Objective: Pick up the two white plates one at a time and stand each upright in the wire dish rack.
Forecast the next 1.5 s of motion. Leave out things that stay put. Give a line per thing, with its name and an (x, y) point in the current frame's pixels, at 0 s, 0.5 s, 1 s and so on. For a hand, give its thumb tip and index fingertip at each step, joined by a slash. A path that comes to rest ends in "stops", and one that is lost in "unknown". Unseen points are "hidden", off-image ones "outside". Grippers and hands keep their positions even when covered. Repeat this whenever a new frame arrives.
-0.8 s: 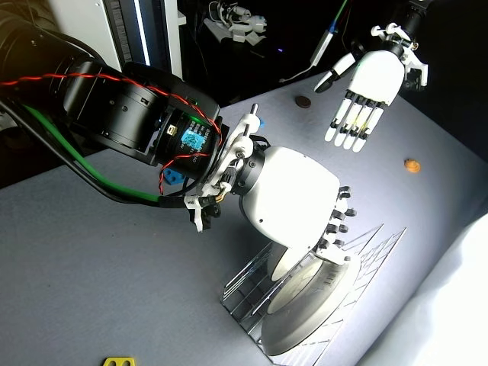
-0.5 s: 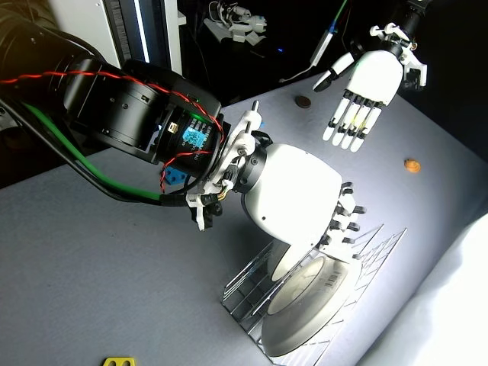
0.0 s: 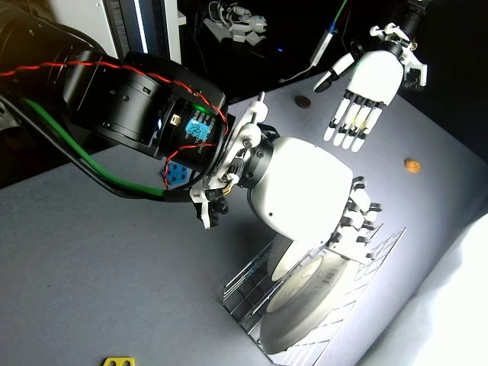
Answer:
large white plate: (308, 300) (300, 293) stops
left robot hand: (311, 215) (328, 197) (342, 175) (328, 165)
right robot hand: (316, 91)/(326, 140) (316, 91)/(326, 140) (311, 85)/(319, 136) (324, 82)/(334, 137)

